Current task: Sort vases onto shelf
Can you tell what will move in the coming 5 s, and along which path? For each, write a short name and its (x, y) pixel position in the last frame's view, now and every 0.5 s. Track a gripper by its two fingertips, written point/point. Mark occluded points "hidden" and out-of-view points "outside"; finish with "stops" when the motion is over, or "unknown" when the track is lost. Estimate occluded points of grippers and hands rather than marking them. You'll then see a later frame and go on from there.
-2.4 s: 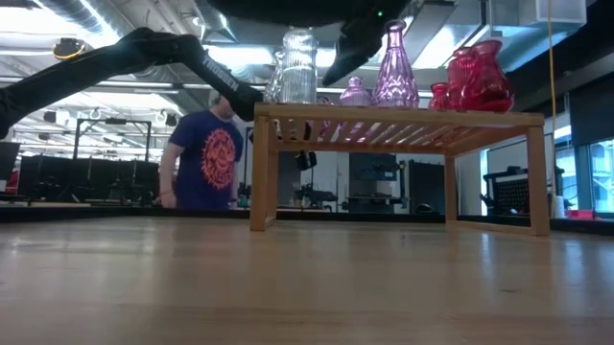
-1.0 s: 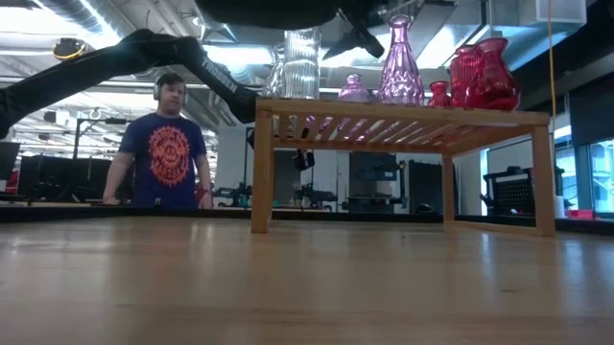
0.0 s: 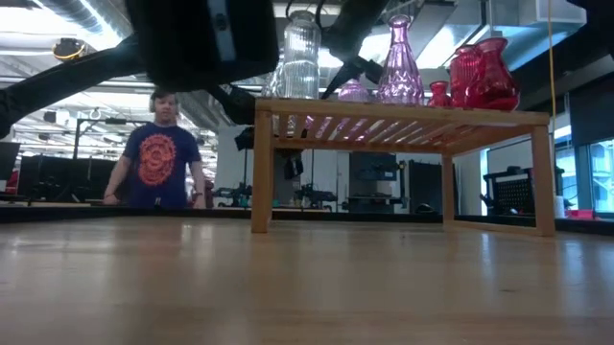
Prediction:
pink swirled vase: hidden hidden hidden hidden hidden hidden hidden hidden hidden (334, 94) (354, 94)
robot's left gripper: (318, 139)/(318, 139) (311, 151)/(311, 151) (314, 151)/(314, 151) (313, 147)/(313, 147) (318, 122)/(318, 122) (327, 117)/(327, 117) (328, 117)/(328, 117) (327, 117)/(327, 117) (324, 119)/(324, 119) stops
robot's right gripper: (298, 77)/(318, 91) (304, 83)/(324, 95) (307, 89)/(327, 100) (303, 86)/(322, 98) (301, 84)/(320, 97) (305, 88)/(325, 99) (297, 96)/(318, 108) (300, 99)/(321, 110) (311, 96)/(332, 105) (316, 96)/(337, 105) (340, 92)/(360, 99)

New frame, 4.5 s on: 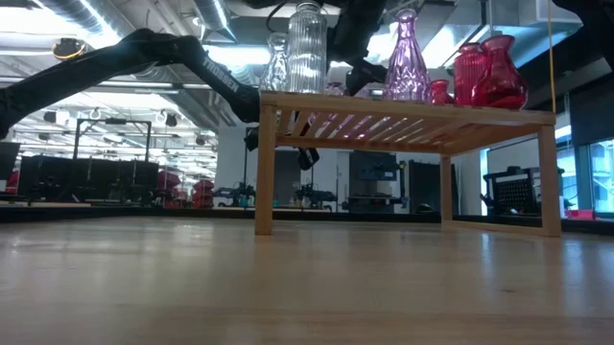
pink swirled vase: (334, 94) (354, 94) (362, 93) (367, 94) (370, 95) (370, 96) (369, 96) (369, 96) (365, 95) (355, 96) (345, 99)
robot's right gripper: (316, 96)/(337, 105) (340, 92)/(360, 99) (336, 90)/(351, 99) (348, 90)/(355, 99) (348, 104)/(348, 108) (346, 104)/(345, 105) (336, 105)/(335, 106) (335, 114)/(334, 114) (339, 98)/(339, 98) (331, 59)/(331, 59) (327, 61)/(327, 62)

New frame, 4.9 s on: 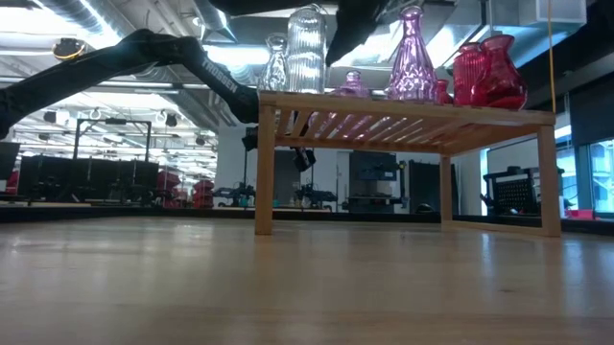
pink swirled vase: (345, 99) (345, 100) (349, 99) (365, 96) (372, 93) (372, 93) (372, 93) (366, 89) (356, 75) (351, 36) (360, 30)
robot's left gripper: (321, 121)/(321, 121) (323, 122)/(323, 122) (324, 123)/(324, 123) (323, 123)/(323, 123) (318, 127)/(318, 127) (318, 128)/(318, 128) (317, 131)/(317, 131) (315, 133)/(315, 133) (315, 132)/(315, 132) (315, 135)/(315, 135) (338, 133)/(338, 133)
robot's right gripper: (329, 56)/(329, 56) (322, 69)/(327, 76) (325, 92)/(331, 97) (339, 93)/(345, 101) (346, 103)/(349, 110) (344, 115)/(342, 120) (335, 116)/(334, 117) (333, 90)/(333, 91) (320, 65)/(320, 66) (325, 5)/(327, 6) outside

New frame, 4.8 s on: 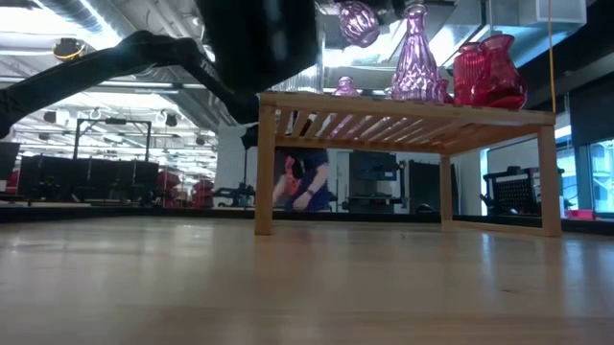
pink swirled vase: (355, 22) (366, 41) (374, 52) (370, 33) (382, 8) hidden hidden (545, 31) (560, 152) (567, 195) (572, 220)
tall purple vase: (416, 60) (416, 60) (416, 60) (416, 60) (416, 60) (416, 60) (419, 59) (432, 55) stops
red bulbous vase: (499, 75) (499, 75) (501, 76) (524, 74) (550, 174) (554, 200) stops
robot's left gripper: (327, 141)/(327, 141) (349, 126)/(349, 126) (349, 128)/(349, 128) (349, 128)/(349, 128) (339, 130)/(339, 130) (303, 148)/(303, 148) (269, 143)/(269, 143) (267, 170)/(267, 170) (289, 165)/(289, 165) (328, 52)/(328, 52) outside
robot's right gripper: outside (359, 0)/(361, 3) (367, 22)/(367, 25) outside/(365, 0) outside outside outside outside (507, 102)/(507, 107) (520, 150)/(520, 161) (538, 62)/(524, 88)

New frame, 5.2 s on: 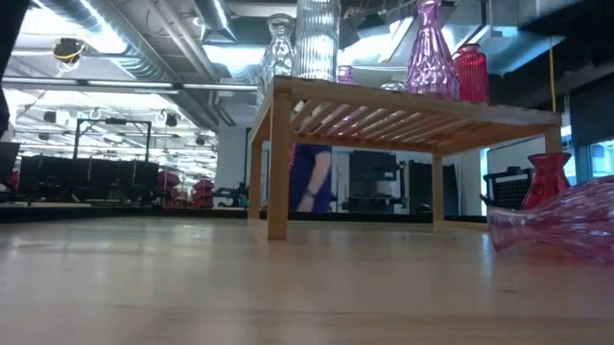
tall purple vase: (432, 55) (432, 55) (432, 55) (432, 55) (432, 55) (432, 55) (432, 55) (426, 55) (403, 59) (371, 65) (359, 71)
robot's left gripper: outside outside (254, 25)/(254, 25) (267, 55)/(267, 55) (275, 66)/(275, 66) (248, 30)/(248, 30) (231, 20)/(231, 20) (226, 19)/(226, 19) (224, 17)/(224, 17) (221, 20)/(221, 20) (220, 21)/(220, 21)
robot's right gripper: outside/(522, 8) outside outside outside outside outside outside/(432, 0) (408, 5)/(420, 15) (382, 12)/(386, 14) (353, 31)/(358, 33) (347, 48)/(352, 49)

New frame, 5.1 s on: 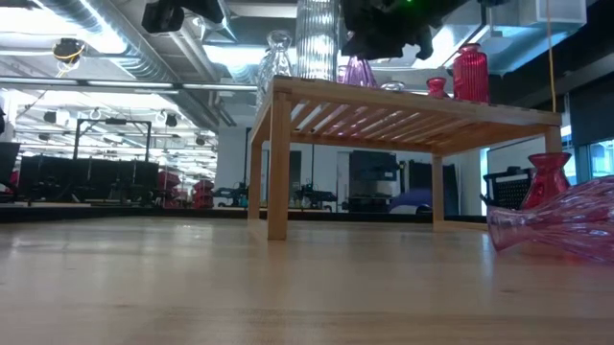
pink swirled vase: (572, 220) (572, 220) (572, 220) (572, 220) (572, 220) (573, 220) (574, 220) (525, 146) (475, 72) (429, 52) (385, 67)
robot's left gripper: (220, 21)/(220, 21) (222, 26)/(222, 26) (224, 30)/(224, 30) (199, 38)/(199, 38) (193, 39)/(193, 39) (191, 40)/(191, 40) (192, 41)/(192, 41) (192, 41)/(192, 41) (195, 43)/(195, 43) (198, 51)/(198, 51) (197, 52)/(197, 52)
robot's right gripper: (346, 48)/(352, 50) (341, 32)/(356, 37) outside outside (539, 14)/(532, 62) (515, 144)/(516, 158) (526, 235)/(520, 236) (473, 183)/(473, 186) outside (391, 12)/(396, 17) (362, 35)/(366, 39)

